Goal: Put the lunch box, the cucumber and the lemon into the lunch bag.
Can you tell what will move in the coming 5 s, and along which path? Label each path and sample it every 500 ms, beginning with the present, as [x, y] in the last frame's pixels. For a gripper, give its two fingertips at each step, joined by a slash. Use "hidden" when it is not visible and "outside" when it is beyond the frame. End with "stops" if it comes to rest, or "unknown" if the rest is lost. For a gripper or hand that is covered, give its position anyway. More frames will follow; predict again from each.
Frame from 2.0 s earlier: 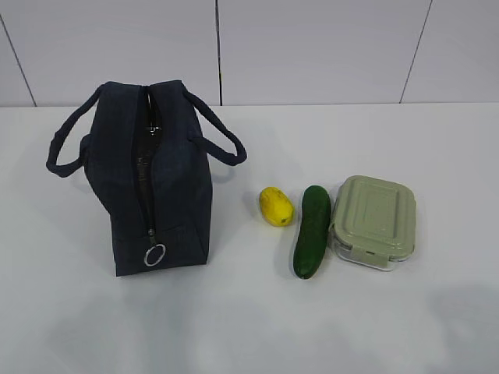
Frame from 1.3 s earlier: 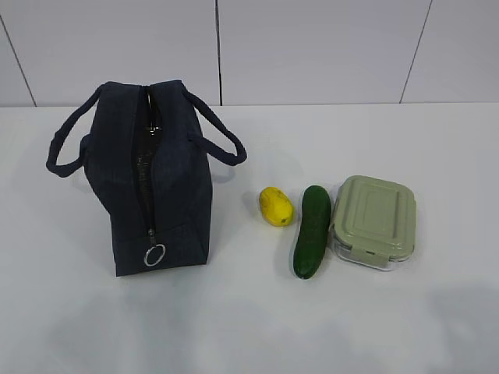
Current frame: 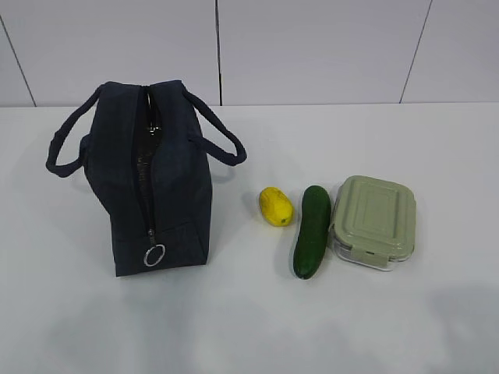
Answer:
robot's right gripper: outside outside outside outside [486, 192]/outside [424, 150]/[454, 164] [458, 153]/[480, 173] [438, 176]/[456, 197] [435, 199]/[450, 221] [436, 214]/[447, 238] [430, 214]/[440, 240]

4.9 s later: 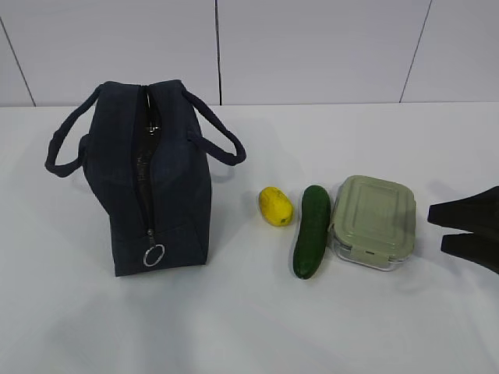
robot's right gripper: [431, 216]/[441, 240] [429, 208]/[439, 234] [427, 206]/[438, 231] [427, 211]/[437, 235] [427, 215]/[439, 236] [431, 204]/[444, 226] [427, 198]/[438, 222] [416, 201]/[426, 224] [411, 201]/[420, 225] [411, 201]/[420, 225] [407, 201]/[415, 226]

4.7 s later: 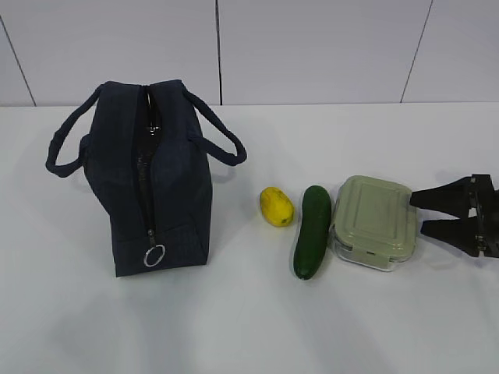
robot's right gripper: [411, 201]/[420, 225] [402, 202]/[411, 226] [402, 203]/[412, 227] [399, 210]/[408, 235] [398, 212]/[407, 238] [385, 209]/[394, 234] [384, 212]/[392, 234] stops

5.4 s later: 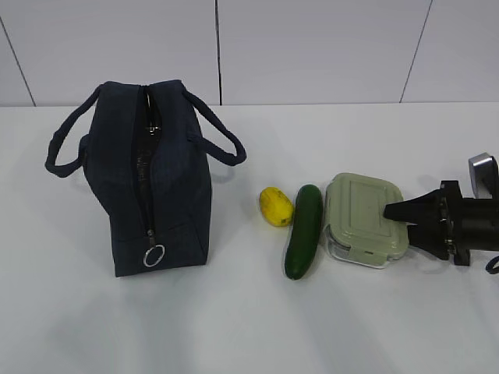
green-lidded lunch box: [366, 220] [366, 220] [366, 220] [366, 220] [365, 219] [367, 219] [369, 216] [371, 208] [372, 204] [373, 197] [374, 193]
robot's left gripper: outside outside outside outside outside outside outside outside outside outside [52, 111]/[76, 102]
robot's right gripper: [385, 214]/[391, 232] [385, 214]/[391, 232] [385, 214]/[391, 232] [385, 214]/[391, 231] [385, 214]/[391, 232] [387, 213]/[393, 231] [388, 211]/[394, 230] [391, 201]/[398, 220] [392, 197]/[398, 216] [392, 195]/[398, 215] [395, 186]/[401, 206]

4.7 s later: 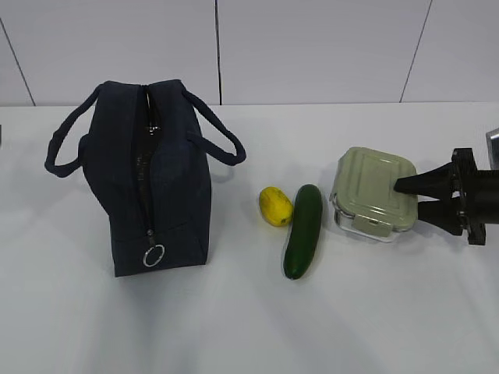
green-lidded lunch box: [374, 193] [374, 193] [374, 194] [363, 167] [335, 126] [280, 85] [220, 85] [191, 105] [185, 124] [180, 143] [165, 150]
navy lunch bag: [150, 177] [150, 177] [150, 177] [147, 176] [137, 176] [134, 172] [136, 169] [139, 173] [145, 178] [150, 183] [150, 182]
robot's left gripper: outside/[11, 126] [78, 119]/[100, 110] [113, 122]/[132, 112] [123, 134]/[130, 130] [119, 123]/[119, 123] [127, 120]/[127, 120] [130, 118]/[130, 118] [131, 120]/[131, 120] [141, 119]/[141, 119] [174, 118]/[174, 118] [181, 114]/[181, 114]
robot's right gripper: [395, 187]/[401, 207] [395, 186]/[401, 206] [395, 186]/[401, 206] [397, 175]/[403, 196] [351, 118]/[357, 140] [302, 65]/[308, 91] [246, 66]/[254, 93] [195, 73]/[206, 101] [198, 116]/[212, 138] [192, 135]/[209, 154] [170, 139]/[190, 154]

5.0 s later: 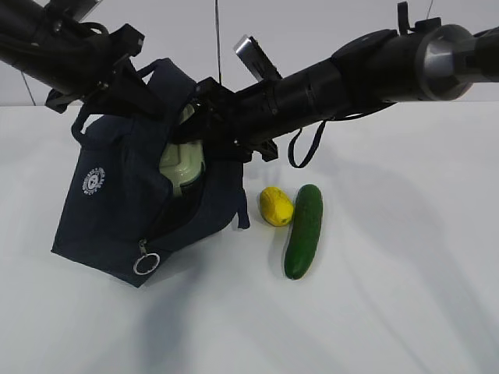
green-lidded lunch box: [165, 150] [162, 157] [160, 173] [164, 196] [163, 204] stops
navy lunch bag: [150, 182] [151, 187] [146, 195] stops
robot's left gripper: [181, 114]/[181, 114] [181, 115]/[181, 115] [179, 127]/[179, 127] [173, 129]/[173, 129] [161, 127]/[161, 127] stops
robot's right gripper: [170, 139]/[190, 154] [169, 152]/[187, 165] [164, 155]/[183, 169] [152, 159]/[170, 173] [170, 137]/[184, 154] [206, 138]/[224, 146] [278, 125]/[302, 125] [302, 131]/[329, 133] [294, 171]/[324, 172] [304, 162]/[333, 166] [289, 187]/[329, 194]

